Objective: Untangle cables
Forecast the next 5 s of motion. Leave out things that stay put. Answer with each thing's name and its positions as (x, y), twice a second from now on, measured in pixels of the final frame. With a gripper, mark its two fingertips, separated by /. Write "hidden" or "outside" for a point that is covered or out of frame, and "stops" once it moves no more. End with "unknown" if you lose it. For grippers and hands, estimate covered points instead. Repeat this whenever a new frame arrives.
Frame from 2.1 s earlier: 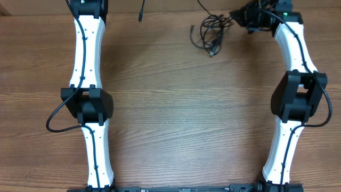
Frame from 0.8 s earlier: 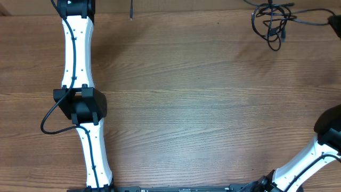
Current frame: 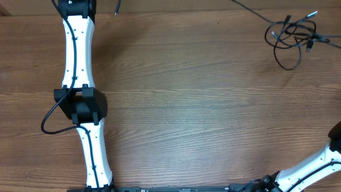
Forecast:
coiled black cable: (289, 37) (272, 46) (255, 54) (253, 57) (253, 57) (251, 51) (250, 54) (248, 57) (267, 84) (277, 93) (277, 85)
black cable with silver plugs: (306, 36) (291, 42) (276, 47) (265, 48) (261, 46) (257, 38) (258, 40) (263, 39) (294, 67) (288, 60) (284, 51)
long thin black cable: (269, 27) (252, 33) (234, 38) (214, 52) (202, 60) (201, 59) (201, 61) (203, 66) (213, 82) (219, 89) (220, 87)
robot's left gripper: outside outside outside outside outside (200, 15)/(211, 19) (210, 20)/(223, 30) (209, 19)/(222, 29) (209, 18)/(223, 25) (216, 6)/(228, 14) (219, 12)/(228, 18)
robot's right gripper: outside outside (315, 35)/(315, 35) (287, 29)/(287, 29) (267, 17)/(267, 17) outside outside outside outside outside (248, 4)/(248, 4)

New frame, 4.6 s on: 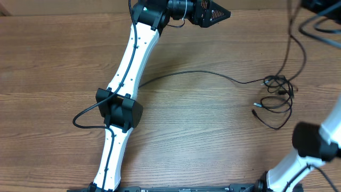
coiled black cable: (278, 93) (277, 82) (276, 71) (263, 60) (257, 59) stops
black cable with silver plugs: (285, 56) (284, 50) (283, 44) (283, 31) (280, 26) (284, 26) (289, 26) (296, 26) (295, 26) (295, 26) (290, 23)
long thin black cable: (220, 90) (220, 86) (221, 83) (205, 76) (200, 77) (200, 79) (200, 80) (200, 80) (200, 80) (200, 80) (197, 78)
robot's left gripper: (217, 6)/(228, 14) (218, 21)/(227, 24) (214, 51)/(226, 57) (230, 60)/(240, 79) (233, 35)/(242, 59) (235, 40)/(247, 62) (240, 60)/(260, 78) (234, 68)/(255, 84) (242, 69)/(263, 85) (245, 72)/(256, 79) (249, 72)/(249, 72)
robot's right gripper: outside (255, 4)/(255, 4) outside outside outside outside outside outside outside outside outside

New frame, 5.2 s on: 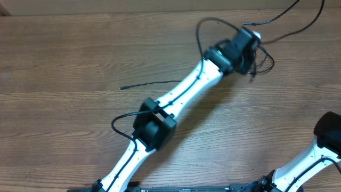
coiled black cable: (258, 59) (192, 36) (151, 41) stops
black cable with silver plugs: (288, 20) hidden (282, 3) (288, 38) (301, 81) (303, 80) stops
long thin black cable: (194, 76) (172, 56) (148, 48) (147, 45) (144, 44) stops
robot's left gripper: (243, 58)/(243, 58) (194, 4)/(195, 4) outside outside outside outside outside outside outside stops
robot's right gripper: outside outside outside outside outside outside outside outside (336, 78)/outside outside (335, 82)/(340, 97)

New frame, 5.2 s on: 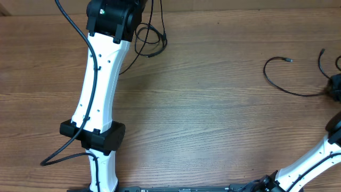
black cable with silver plugs: (303, 77) (302, 70) (315, 55) (315, 58) stops
long thin black cable: (143, 43) (146, 48) (154, 68) stops
robot's left gripper: outside outside outside outside outside outside (48, 9)/outside (50, 5)/outside (50, 2)/outside stops
robot's right gripper: (331, 86)/(334, 94) (332, 76)/(332, 76) outside outside (310, 17)/(327, 33) (218, 21)/(240, 23) (178, 54)/(198, 48) (179, 70)/(195, 58) (171, 76)/(186, 63) (170, 65)/(184, 51) (179, 57)/(179, 57)

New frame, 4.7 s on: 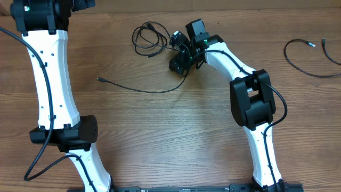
long thin black cable: (153, 68) (153, 69) (150, 49) (218, 24) hidden hidden (314, 92) (314, 106) (312, 123) (310, 131) (309, 131)
robot's left gripper: (49, 0)/outside (52, 1)/outside outside outside outside outside outside outside outside outside outside
robot's right gripper: (172, 66)/(185, 53) (179, 57)/(179, 57) (183, 10)/(183, 10) outside outside outside outside outside outside outside outside

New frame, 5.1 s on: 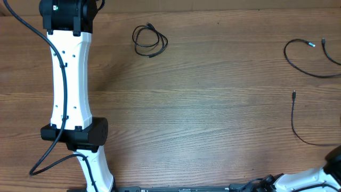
robot's left gripper: outside outside outside outside (81, 26)/(109, 20) (81, 20)/(110, 17) (81, 19)/(110, 16) (80, 19)/(109, 17) (77, 20)/(106, 17) stops
robot's right gripper: outside outside (302, 0)/(324, 14) (193, 20)/(211, 24) (164, 22)/(183, 29) (160, 32)/(175, 43) (155, 31)/(168, 43) (155, 35)/(167, 47) (152, 35)/(163, 45) (153, 46)/(153, 46) (159, 40)/(159, 40)

